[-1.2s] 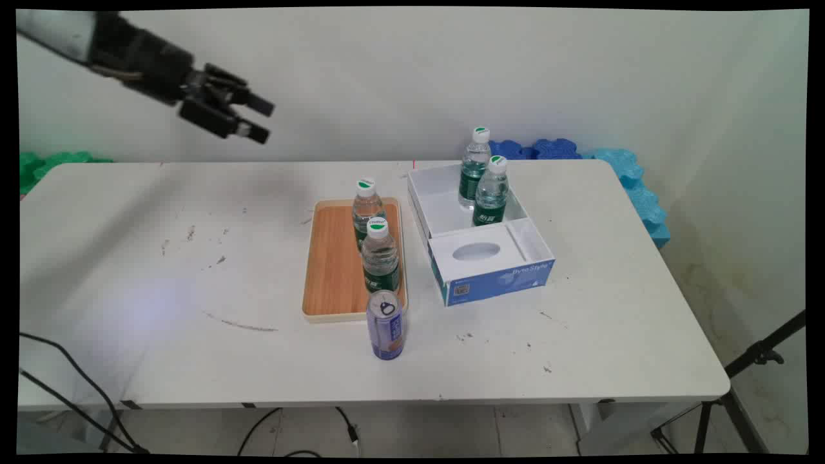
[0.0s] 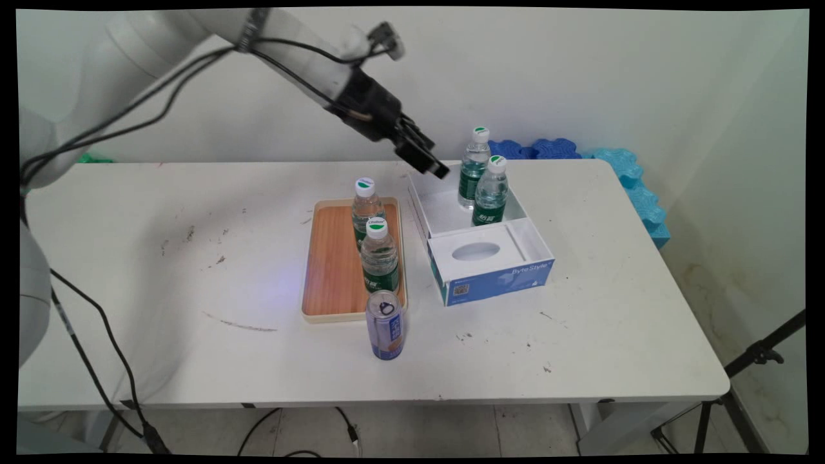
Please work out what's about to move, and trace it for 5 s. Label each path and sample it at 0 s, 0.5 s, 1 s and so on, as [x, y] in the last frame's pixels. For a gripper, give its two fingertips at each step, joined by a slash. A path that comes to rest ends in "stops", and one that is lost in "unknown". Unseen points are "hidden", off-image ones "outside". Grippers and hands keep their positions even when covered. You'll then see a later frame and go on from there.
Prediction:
water bottle with green label: [491, 198] [491, 198] [491, 198] [492, 197] [480, 176] [465, 149] [449, 122] [384, 139] [312, 162] [301, 203] [309, 222]
black robot gripper: [432, 146]/[446, 174] [461, 166]/[473, 193] [477, 180]/[486, 205] [488, 188]/[496, 204] [478, 167]/[486, 181] [462, 138]/[471, 153] [447, 110]/[456, 125] [384, 122]/[387, 143] [313, 142]/[311, 168] [302, 185]/[299, 210] [310, 204]/[307, 228]

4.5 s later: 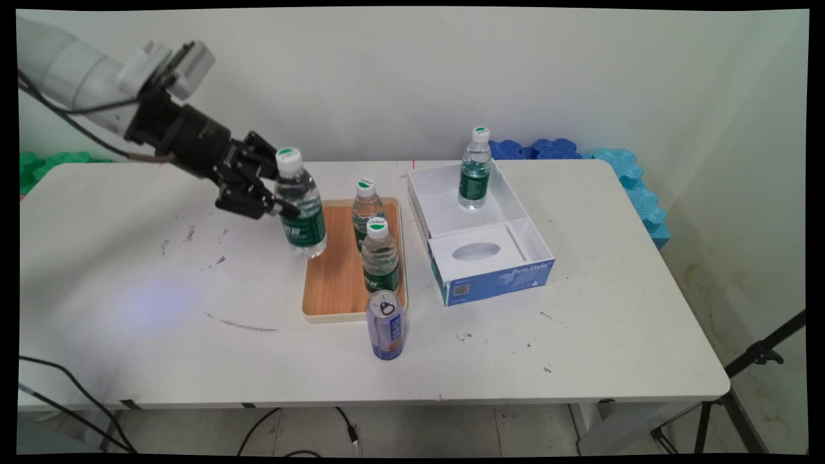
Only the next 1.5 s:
water bottle with green label: [300, 206] [310, 223] [320, 240] [326, 251]
black robot gripper: [302, 188]/[298, 213] [311, 205]/[307, 229] [320, 222]/[317, 246] [326, 233]/[324, 256]

